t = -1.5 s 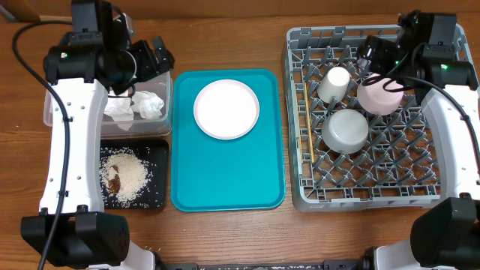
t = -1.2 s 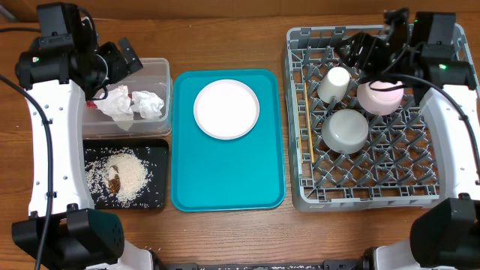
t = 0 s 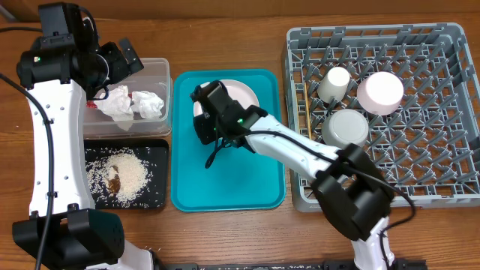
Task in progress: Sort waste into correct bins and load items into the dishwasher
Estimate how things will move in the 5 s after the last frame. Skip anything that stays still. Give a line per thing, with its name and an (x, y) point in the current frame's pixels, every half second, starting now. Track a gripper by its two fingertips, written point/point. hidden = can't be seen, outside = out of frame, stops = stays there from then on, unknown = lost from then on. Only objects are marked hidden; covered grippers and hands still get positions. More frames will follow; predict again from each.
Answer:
pink plate: (227, 110) (227, 110) (227, 110) (226, 97) (286, 73) (313, 88) (311, 89) (308, 90) (306, 91) (302, 91) (300, 96)
robot's right gripper: (196, 128)/(206, 123) (197, 132)/(209, 124) (203, 129)/(204, 129) (202, 110)/(203, 110) (271, 67)/(272, 67) (304, 72)/(304, 72) (303, 63)/(303, 64) (303, 65)/(303, 65) (304, 68)/(304, 68) (309, 66)/(313, 70) (316, 54)/(326, 60)

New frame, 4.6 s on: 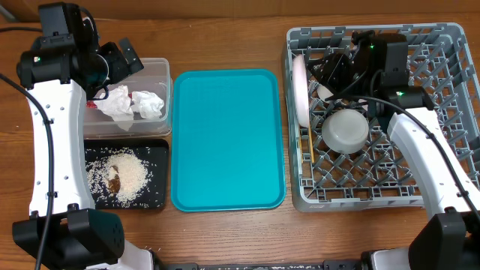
pink plate: (301, 92) (299, 97) (301, 92) (303, 86) (313, 77) (337, 62) (347, 54) stops
robot's right gripper: (310, 65)/(316, 70) (314, 55)/(324, 59) (291, 83)/(302, 82) (293, 87)/(294, 87) (311, 71)/(311, 71) (330, 72)/(330, 72) (325, 75)/(332, 75) (345, 54)/(367, 58) (345, 54)/(364, 59) (355, 50)/(376, 56) (356, 60)/(375, 65)

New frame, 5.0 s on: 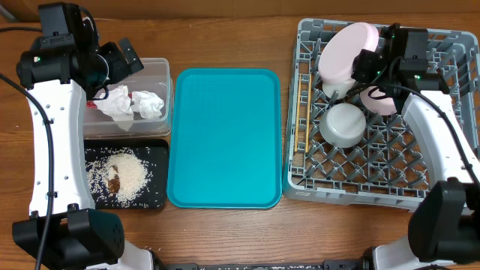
robot's right gripper: (356, 60)/(375, 65) (307, 70)/(328, 68) (273, 104)/(292, 100) (275, 92)/(294, 88) (285, 95)/(297, 93) (288, 101)/(299, 99) (294, 107)/(298, 106) (296, 111)/(300, 111) (297, 114)/(301, 114) (293, 110)/(310, 107) (277, 70)/(317, 66)

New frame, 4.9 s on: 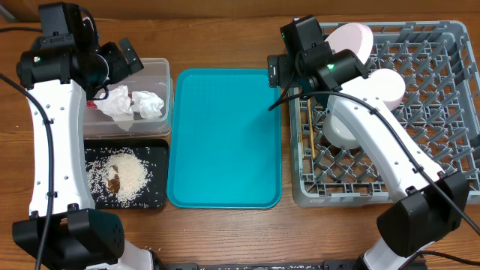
robot's right gripper: (277, 69)/(317, 65) (277, 70)/(317, 66) (279, 54)/(323, 51) (349, 70)/(404, 65) (372, 139)/(412, 141) (367, 140)/(398, 140) (350, 147)/(384, 148) (336, 155)/(372, 151) stops

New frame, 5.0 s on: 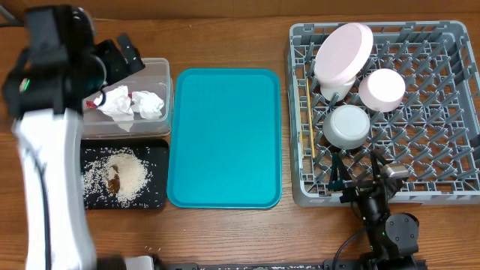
robot's left gripper: (98, 72)/(136, 51) (84, 117)/(135, 106) (115, 179)/(156, 168) (123, 154)/(160, 148) (123, 163)/(159, 155) (123, 162)/(162, 158) stops

